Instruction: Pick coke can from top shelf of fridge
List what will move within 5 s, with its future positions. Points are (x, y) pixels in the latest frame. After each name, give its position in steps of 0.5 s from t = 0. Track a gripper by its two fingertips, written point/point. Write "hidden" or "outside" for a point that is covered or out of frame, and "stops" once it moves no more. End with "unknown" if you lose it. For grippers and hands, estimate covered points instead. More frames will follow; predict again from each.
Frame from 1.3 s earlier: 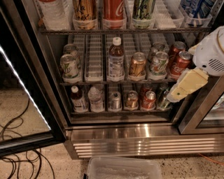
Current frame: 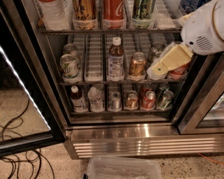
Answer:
robot gripper: (149, 73)/(179, 21) (135, 69)/(165, 15) (126, 66)/(159, 13) (108, 55)/(147, 10) (94, 38)/(135, 1) (88, 39)/(130, 0) (75, 40)/(125, 0) (65, 41)/(124, 0) (64, 40)/(127, 0) (55, 43)/(126, 2) (50, 47)/(126, 10)

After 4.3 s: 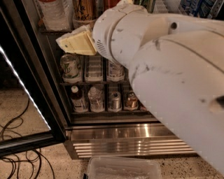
robot gripper: (57, 41)/(125, 0) (52, 46)/(126, 7) (47, 50)/(125, 16) (51, 46)/(130, 12) (59, 43)/(138, 7) (64, 44)/(141, 8) (60, 42)/(137, 6) (62, 42)/(138, 4) (71, 43)/(143, 7) (78, 45)/(143, 10) (73, 38)/(136, 6)

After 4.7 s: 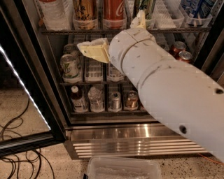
robot gripper: (78, 45)/(142, 10) (70, 34)/(133, 4) (67, 28)/(130, 1) (69, 24)/(130, 0) (78, 18)/(129, 0) (81, 15)/(127, 0) (84, 11)/(125, 0) (84, 9)/(125, 0) (87, 7)/(126, 0) (91, 4)/(126, 0) (94, 2)/(126, 0)

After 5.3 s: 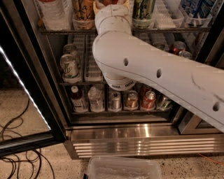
red Coca-Cola can: (112, 10) (112, 10) (112, 10) (111, 8) hidden hidden (103, 25) (95, 29) (87, 31) (73, 41) (53, 64)
robot gripper: (97, 0)/(126, 0) (98, 0)/(125, 0) (100, 0)/(124, 0) (99, 0)/(124, 0) (97, 0)/(123, 0) (93, 5)/(121, 3) (86, 19)/(115, 13) (79, 22)/(107, 15) (71, 25)/(99, 18) (55, 36)/(84, 27) (34, 60)/(64, 49)

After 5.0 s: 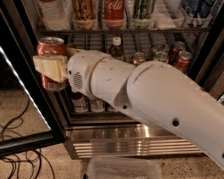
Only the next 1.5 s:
red Coca-Cola can: (53, 64) (59, 71) (74, 91) (98, 107)
robot gripper: (34, 60)/(64, 49) (41, 67)/(71, 56) (58, 87)/(87, 77) (85, 104)/(113, 95)

